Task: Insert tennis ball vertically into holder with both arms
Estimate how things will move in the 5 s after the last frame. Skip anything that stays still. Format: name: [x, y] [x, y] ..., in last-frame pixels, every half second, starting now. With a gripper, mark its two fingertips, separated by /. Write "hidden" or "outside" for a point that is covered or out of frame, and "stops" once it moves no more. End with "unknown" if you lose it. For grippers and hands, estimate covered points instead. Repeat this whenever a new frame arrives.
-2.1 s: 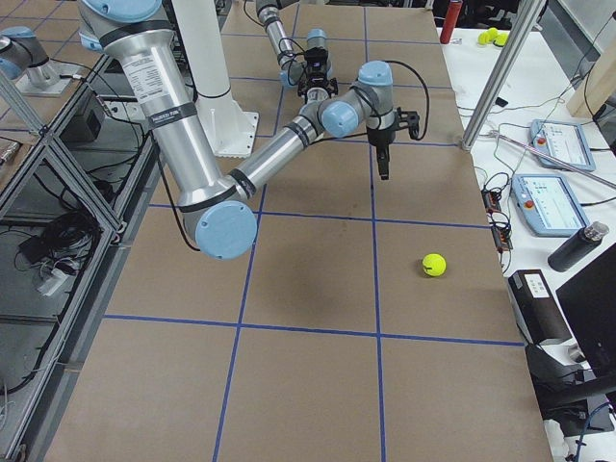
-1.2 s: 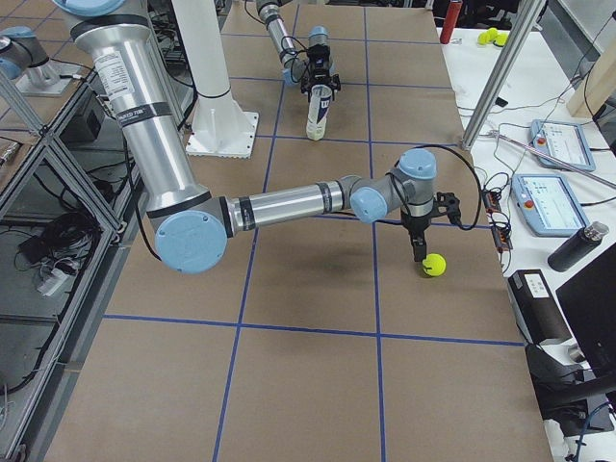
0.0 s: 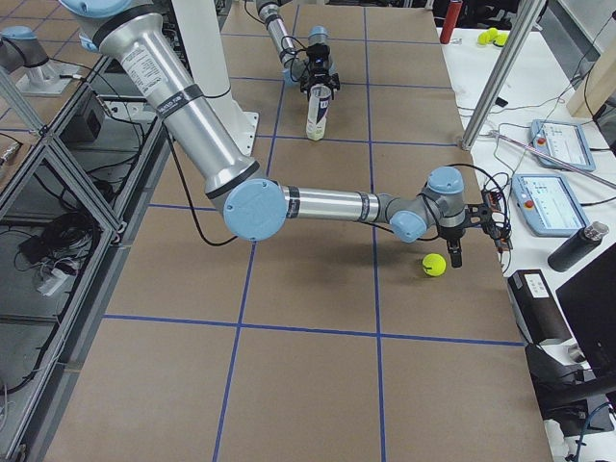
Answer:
yellow tennis ball: [434, 265] [434, 265] [434, 265] [432, 247] [427, 212] [423, 178] [403, 144] [363, 112] [323, 80] [319, 92] [317, 105]
robot's right gripper: [452, 243]/[456, 266] [443, 250]/[446, 274] [438, 252]/[441, 275] [436, 256]/[438, 274] [445, 240]/[447, 257] [440, 181]/[438, 198] [396, 116]/[390, 132] [351, 87]/[344, 102] [328, 76]/[321, 90] [324, 72]/[318, 86] [327, 66]/[317, 87]

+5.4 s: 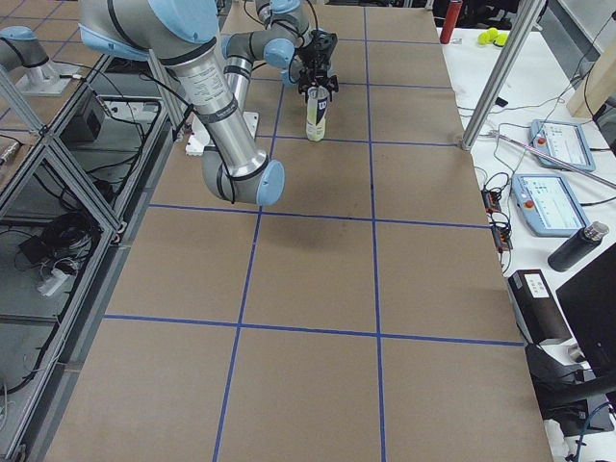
robot's left gripper: [331, 102]/[309, 103] [331, 101]/[308, 103] [330, 101]/[308, 102] [328, 94]/[305, 95] [324, 81]/[300, 80] [331, 72]/[307, 70] [365, 60]/[344, 61] [388, 35]/[373, 36] [390, 26]/[381, 27] [386, 26]/[381, 29] [398, 8]/[395, 18]
robot's right gripper: [327, 67]/[317, 87] [339, 80]/[331, 100] [369, 114]/[365, 133] [392, 152]/[393, 173] [397, 168]/[400, 189] [411, 223]/[418, 249] [404, 267]/[411, 299] [395, 282]/[400, 316] [393, 285]/[397, 319] stops

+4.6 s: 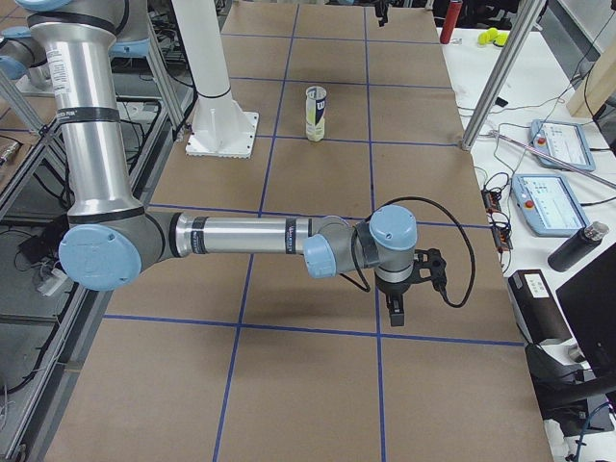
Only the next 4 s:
robot's left gripper: [386, 26]/[382, 29] [398, 7]/[396, 18] [389, 11]/[386, 21] outside/[376, 4] outside outside outside stops
robot's right gripper: [391, 287]/[396, 320] [390, 288]/[394, 321] [389, 289]/[393, 323] [384, 294]/[388, 328] [380, 296]/[383, 330] [379, 293]/[381, 327] [370, 296]/[370, 330] [365, 300]/[364, 334] [365, 301]/[363, 335]

